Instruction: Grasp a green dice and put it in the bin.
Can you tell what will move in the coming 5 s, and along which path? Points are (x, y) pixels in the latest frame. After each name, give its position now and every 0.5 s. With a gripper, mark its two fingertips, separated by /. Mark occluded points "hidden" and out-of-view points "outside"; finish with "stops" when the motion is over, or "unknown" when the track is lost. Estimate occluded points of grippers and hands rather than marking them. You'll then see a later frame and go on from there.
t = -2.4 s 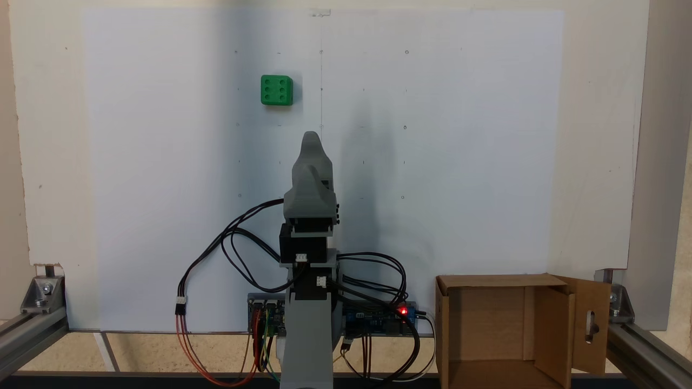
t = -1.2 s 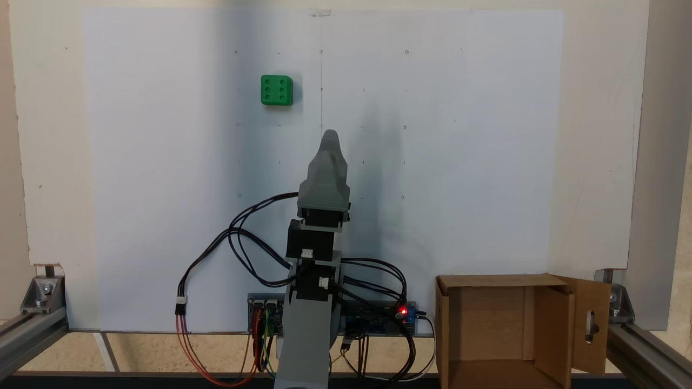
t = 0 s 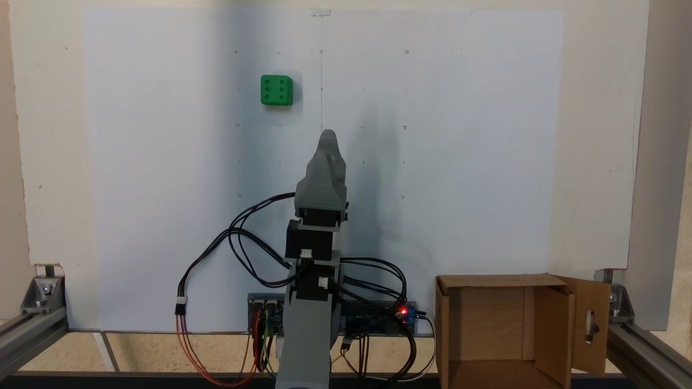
gripper: (311, 201)/(319, 167) (308, 162)/(315, 138) (297, 88)/(305, 98) (278, 27)/(286, 73) (266, 16)/(266, 66) (265, 2)/(266, 51) (263, 4)/(263, 53) (252, 8)/(254, 56) (261, 14)/(261, 61) stops

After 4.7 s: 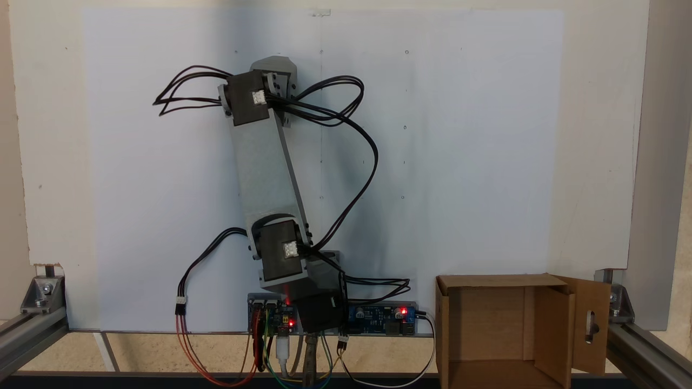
green dice: hidden hidden hidden hidden hidden (347, 160) (460, 260) (496, 319) (497, 337) (505, 343) (512, 350)
gripper: (265, 16)/(265, 62) (266, 14)/(266, 59) (268, 16)/(267, 58) (268, 35)/(268, 57) (272, 38)/(270, 61) (364, 85)/(351, 102) (543, 245)/(518, 249) (576, 337)/(550, 334) (574, 368)/(549, 362) (636, 347)/(579, 335) (521, 95)/(486, 115)

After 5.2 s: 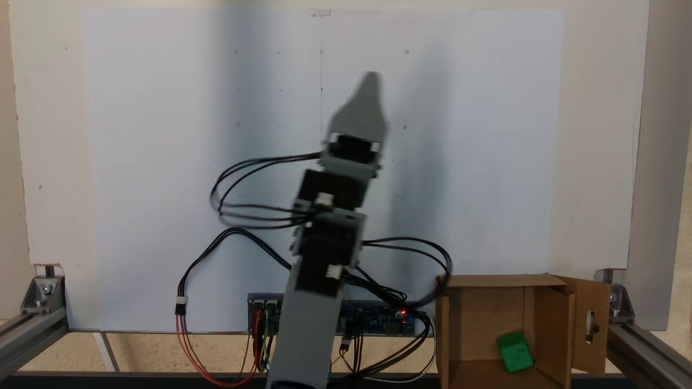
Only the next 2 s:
gripper: (381, 37)/(371, 71) (311, 93)/(315, 111) (307, 121)/(313, 116) (304, 183)/(310, 152) (305, 215)/(311, 175)

